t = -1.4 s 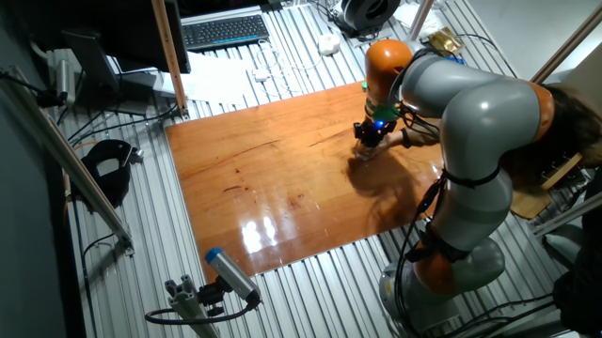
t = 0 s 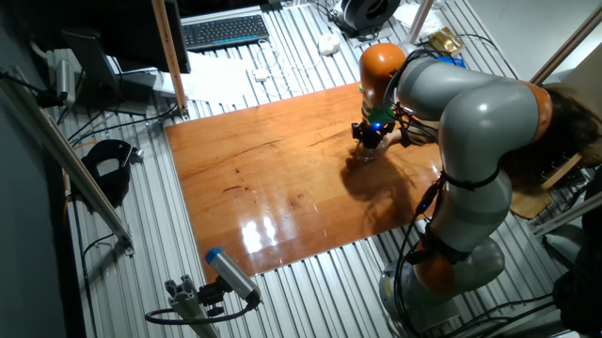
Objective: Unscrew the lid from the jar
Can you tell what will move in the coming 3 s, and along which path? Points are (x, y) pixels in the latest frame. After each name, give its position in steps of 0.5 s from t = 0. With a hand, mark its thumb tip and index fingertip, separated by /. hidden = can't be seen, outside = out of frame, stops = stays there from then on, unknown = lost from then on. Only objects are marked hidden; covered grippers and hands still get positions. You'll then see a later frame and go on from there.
human hand: (372, 154)/(357, 151) (371, 154)/(357, 151) (371, 154)/(357, 151) (372, 154)/(357, 152) (383, 152)/(371, 146) (409, 145)/(400, 138) (419, 144)/(411, 138)

